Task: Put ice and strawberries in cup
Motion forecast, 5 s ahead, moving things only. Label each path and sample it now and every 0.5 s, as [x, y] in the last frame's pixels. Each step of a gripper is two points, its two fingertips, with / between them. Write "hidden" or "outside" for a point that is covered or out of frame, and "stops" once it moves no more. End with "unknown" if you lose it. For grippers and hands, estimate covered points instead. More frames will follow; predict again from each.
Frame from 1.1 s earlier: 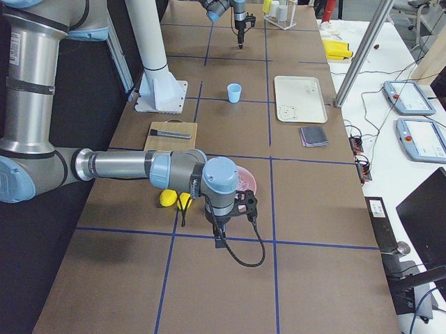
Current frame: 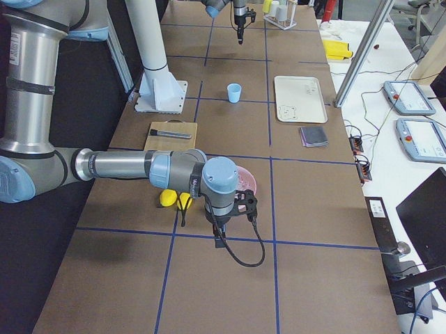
small red strawberry: [240, 42] [240, 48] [239, 53] [238, 61] [238, 73] [237, 79] [236, 78] hidden hidden hidden hidden
robot's left gripper: [242, 41]/[241, 44] [244, 37]/[244, 39] [241, 44]/[241, 47] [239, 61]/[239, 64] [238, 75]/[239, 79] [237, 76]/[238, 83] [237, 71]/[237, 82] [239, 53]/[236, 62] [247, 33]/[242, 40] [252, 8]/[247, 14] outside

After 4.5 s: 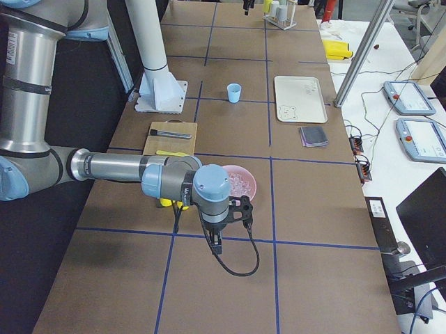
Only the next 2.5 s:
robot's left gripper: [252, 10]/[247, 16] outside outside outside stops

